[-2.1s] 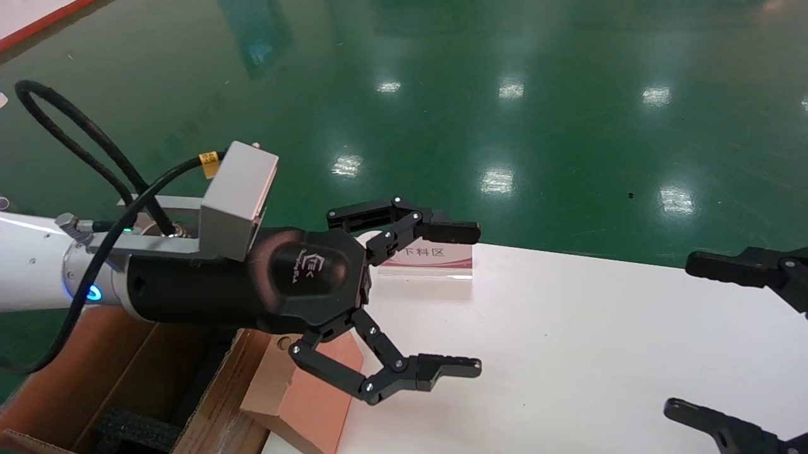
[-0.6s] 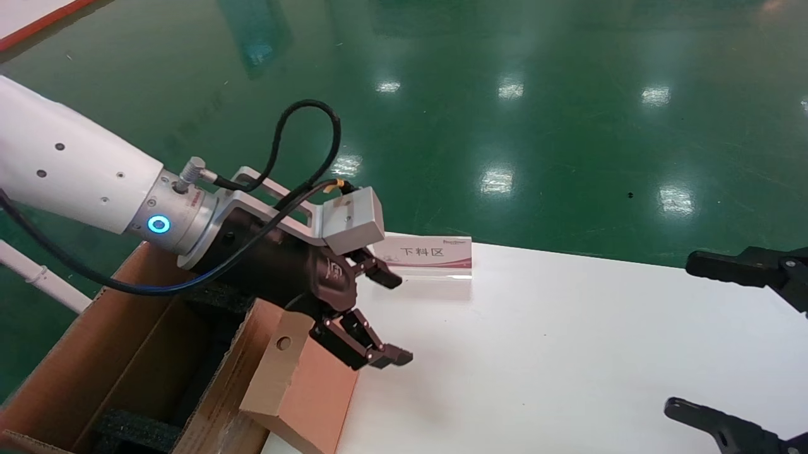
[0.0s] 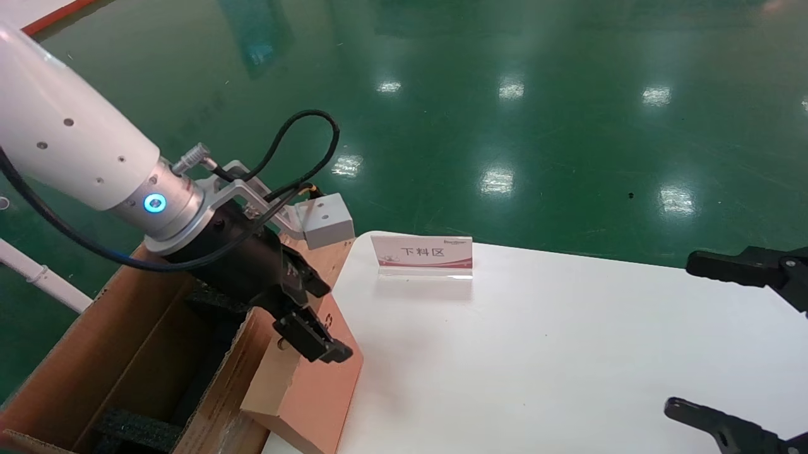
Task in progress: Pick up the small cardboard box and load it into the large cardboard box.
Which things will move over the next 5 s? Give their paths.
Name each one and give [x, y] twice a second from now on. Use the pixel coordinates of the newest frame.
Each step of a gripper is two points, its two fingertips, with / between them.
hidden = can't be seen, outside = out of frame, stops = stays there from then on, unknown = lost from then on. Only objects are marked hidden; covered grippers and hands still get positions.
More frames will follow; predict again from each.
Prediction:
small brown cardboard box: [304, 372] [304, 372] [304, 372] [303, 372] [302, 372] [301, 372] [298, 372] [293, 356] [299, 268] [210, 182] [117, 279]
robot's left gripper: [359, 350]/[347, 293] [319, 371]/[302, 316] [306, 388]/[285, 334] [320, 388]/[298, 337] [324, 380]/[301, 332] [324, 378]/[302, 331] [323, 376]/[305, 337] [322, 360]/[312, 340] [317, 259]/[308, 246] [228, 191]/[217, 178] [143, 268]/[132, 257]
robot's right gripper: outside outside outside outside outside outside outside [788, 446]/[796, 376] [784, 416]/[786, 398] stops

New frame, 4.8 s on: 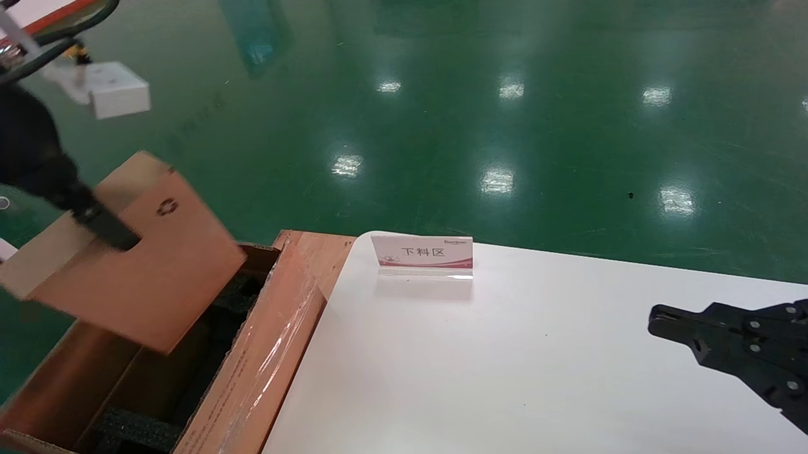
small brown cardboard box: [121, 256] [111, 314] [121, 345] [120, 348] [114, 337] [113, 329] [117, 329] [120, 339] [121, 348] [132, 354] [169, 373]
robot's left gripper: [166, 238]/[155, 226] [134, 299]/[124, 290] [147, 319]/[137, 311] [145, 322]/[135, 315] [138, 310]/[129, 305] [134, 301]/[126, 296] [137, 301]/[129, 296] [137, 312]/[129, 307] [136, 323]/[128, 318] [139, 324]/[126, 316] [152, 319]/[127, 303]
robot's right gripper: [784, 411]/[785, 402] [784, 423]/[788, 392] outside/[804, 366] outside outside stops

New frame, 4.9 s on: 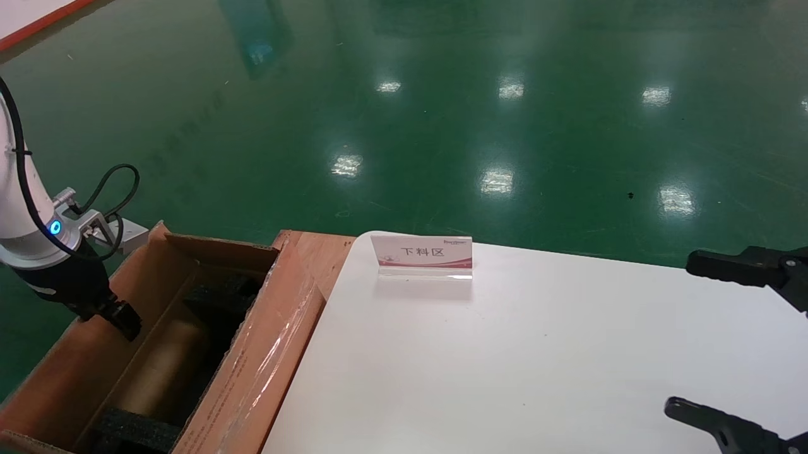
robot's left gripper: [146, 322]/[123, 308] [202, 281]/[173, 257] [265, 250]/[238, 216] [352, 284]/[333, 244] [444, 331]/[431, 275] [500, 361]/[493, 280] [488, 367]/[488, 254] [460, 354]/[460, 231] [461, 356]/[461, 233] [464, 360]/[465, 237] [467, 364]/[468, 242]

